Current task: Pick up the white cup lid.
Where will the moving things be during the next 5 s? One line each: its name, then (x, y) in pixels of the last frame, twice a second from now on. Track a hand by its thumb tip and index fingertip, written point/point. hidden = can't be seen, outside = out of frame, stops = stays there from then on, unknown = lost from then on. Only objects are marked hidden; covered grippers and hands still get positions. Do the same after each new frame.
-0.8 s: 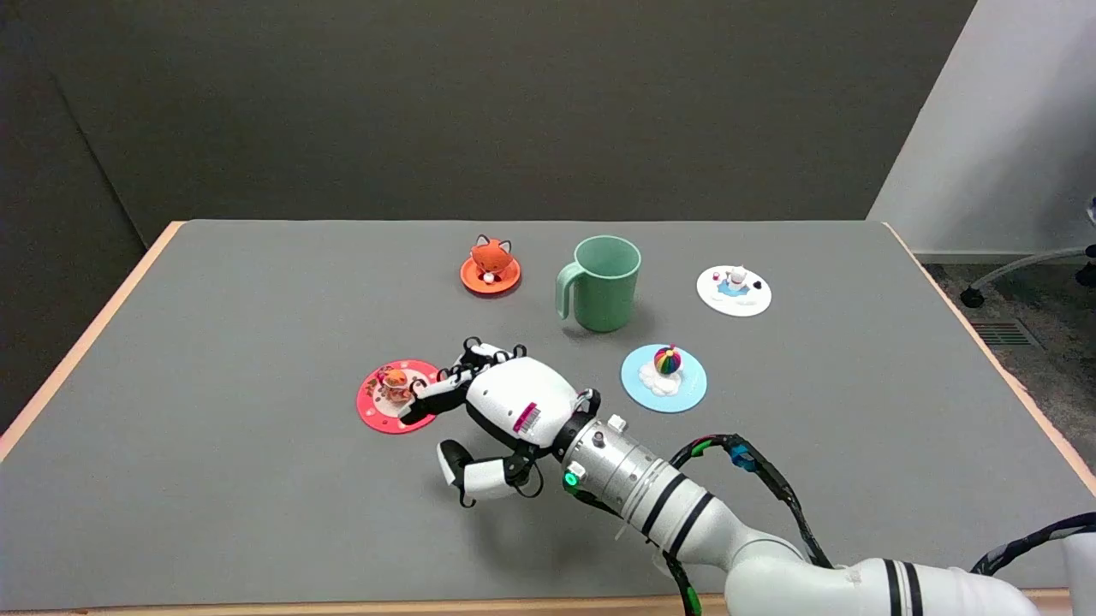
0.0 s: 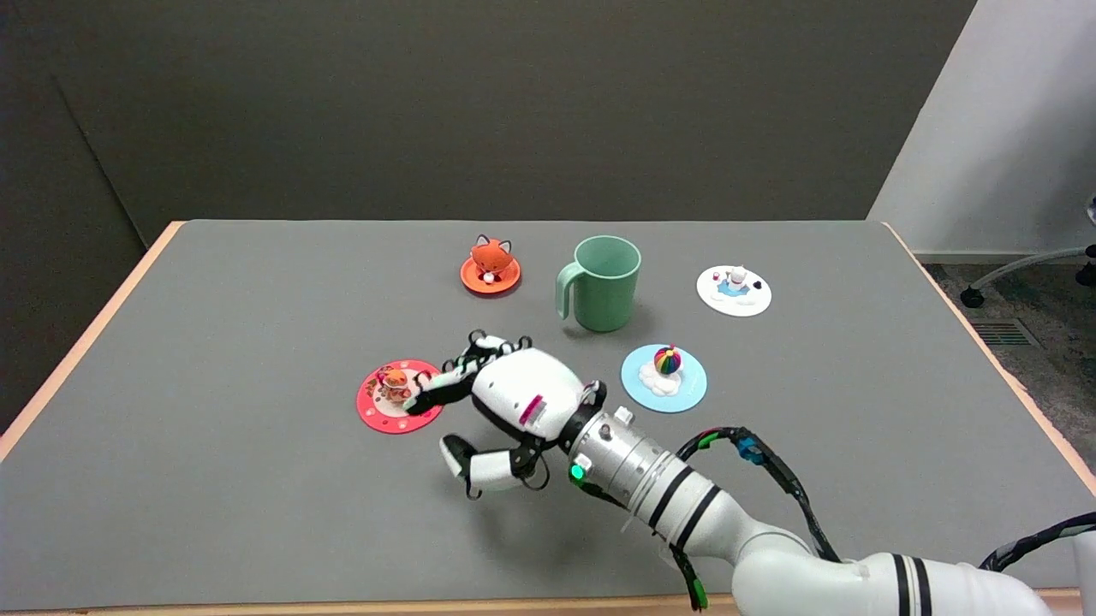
five-fingered robot hand: (447, 440)/(409, 409) (495, 364)/(455, 334) (539, 299)/(505, 264) (583, 260)/(550, 226) (628, 224)/(596, 192) (673, 223)/(650, 188) (714, 227)/(695, 196) (727, 238)/(713, 209) (728, 252)/(718, 224) (730, 264)/(720, 239) (738, 275)/(727, 251)

